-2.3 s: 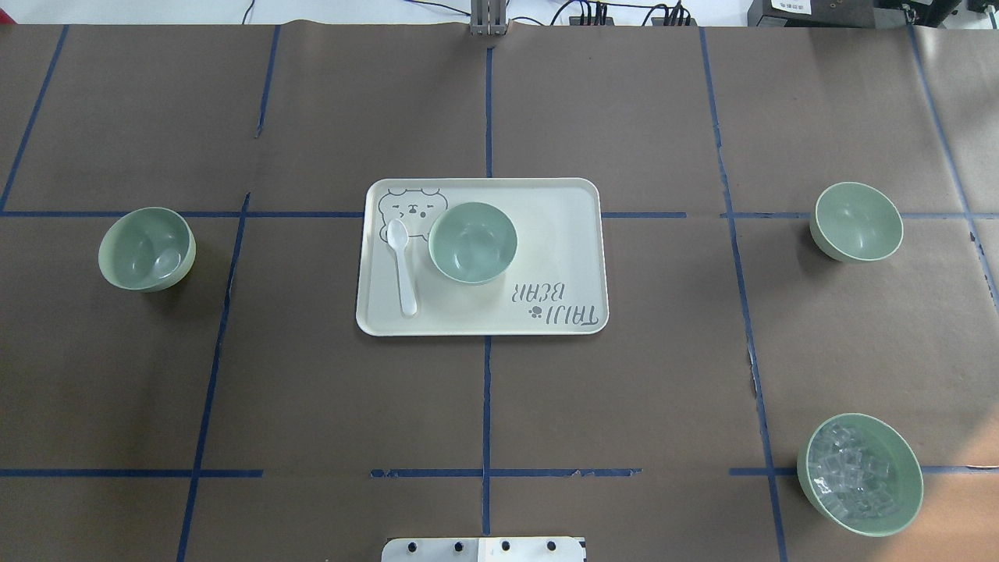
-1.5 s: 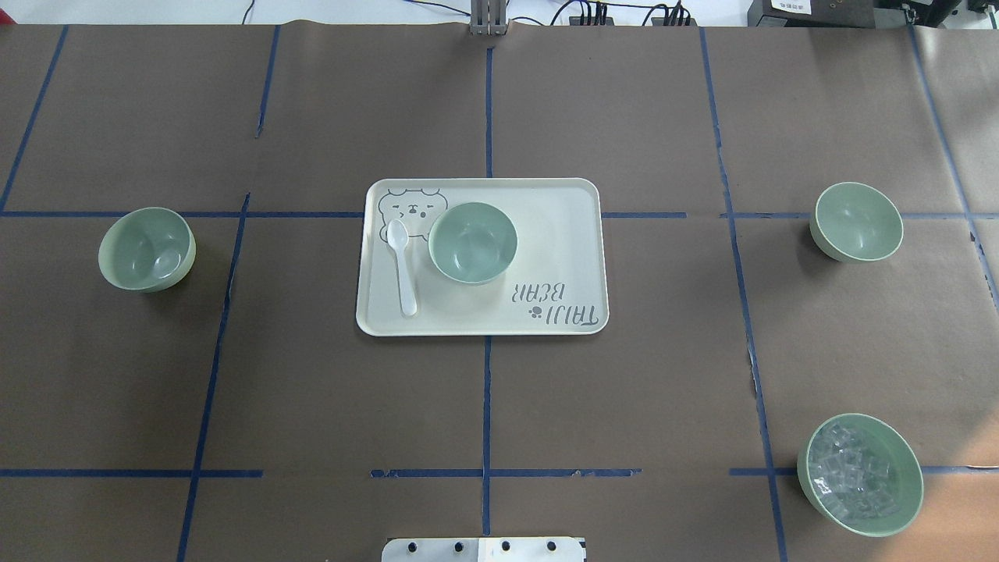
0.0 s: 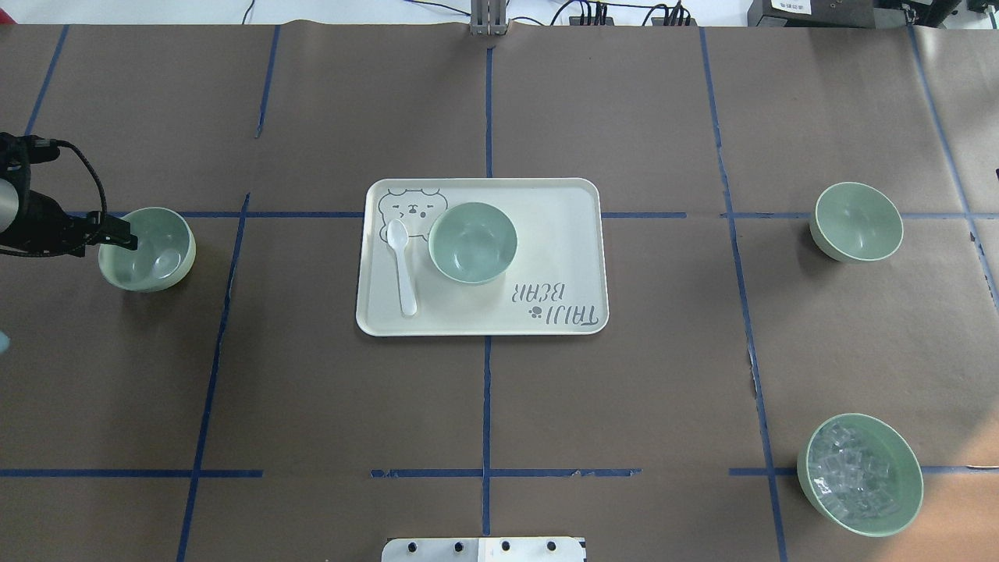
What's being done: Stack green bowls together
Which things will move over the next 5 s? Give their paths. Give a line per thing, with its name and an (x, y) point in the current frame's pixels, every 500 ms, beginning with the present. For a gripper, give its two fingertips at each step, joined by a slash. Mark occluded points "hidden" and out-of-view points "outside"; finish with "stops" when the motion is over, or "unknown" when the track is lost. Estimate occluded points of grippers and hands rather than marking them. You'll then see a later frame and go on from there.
green bowl: (147, 250) (148, 251) (156, 252) (204, 200) (273, 161) (334, 154) (385, 177) (441, 209) (469, 226) (473, 230) (475, 234)
green bowl: (857, 222) (857, 222) (857, 222) (857, 222) (857, 222) (857, 222) (852, 217) (852, 190) (853, 169) (852, 165) (847, 160)
robot's left gripper: (87, 251)/(135, 246) (101, 259)/(134, 256) (118, 263)/(120, 262) (150, 226)/(153, 225) (233, 169)/(236, 167) (291, 181)/(294, 179) (338, 202)/(341, 200) (408, 238)/(411, 237) (428, 248)/(431, 247) (429, 248)/(432, 246) (426, 243)/(443, 234)
robot's right gripper: (988, 181)/outside (968, 190)/outside (954, 204)/outside (930, 200)/(982, 197) (889, 209)/(939, 207) (876, 224)/(917, 222) (880, 221)/(882, 220) (879, 190)/(881, 190) (879, 171)/(881, 172) stops

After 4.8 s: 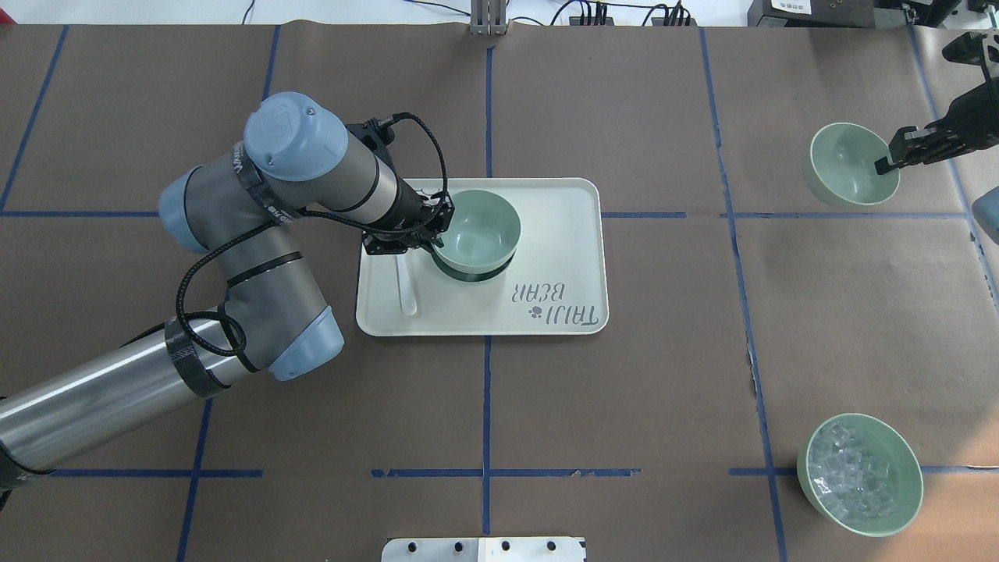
green bowl: (852, 164) (838, 151) (781, 118) (660, 132) (570, 168) (501, 209) (481, 222) (478, 226) stops
robot's left gripper: (430, 244)/(437, 240) (406, 235)/(448, 213) (337, 191)/(393, 169) (224, 147)/(286, 134) (101, 104)/(168, 103) outside/(70, 98) outside outside outside outside outside
robot's right gripper: (878, 169)/(880, 169) (867, 159)/(869, 159) (811, 123)/(814, 123) (696, 138)/(698, 138) (585, 182)/(587, 182) (532, 217)/(535, 217) (516, 222)/(519, 222) (515, 218)/(517, 218) (496, 207)/(532, 208) (550, 147)/(609, 153) (737, 124)/(796, 118)

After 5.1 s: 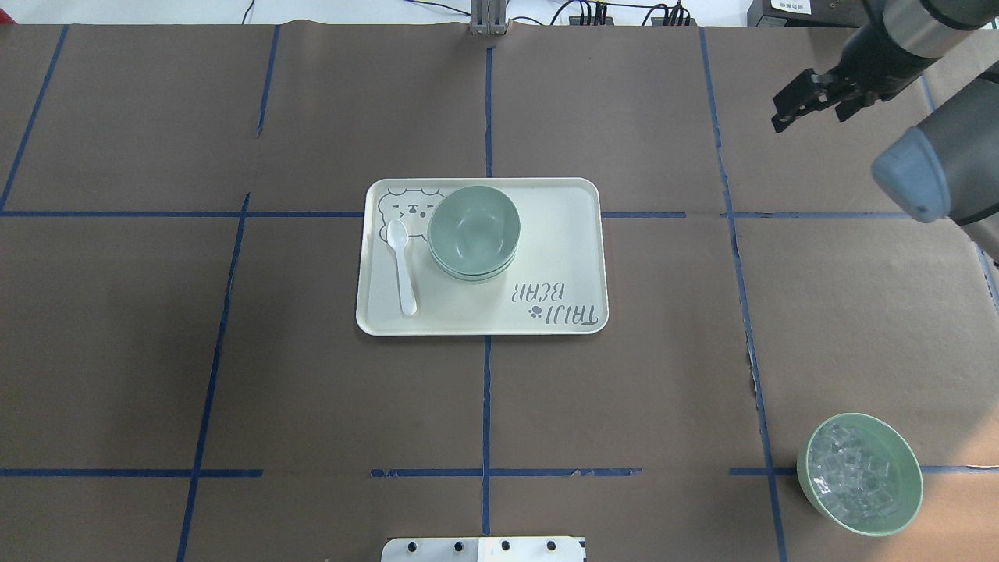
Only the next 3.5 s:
robot's right gripper: (775, 128)/(834, 118) (953, 161)/outside outside outside outside outside stops

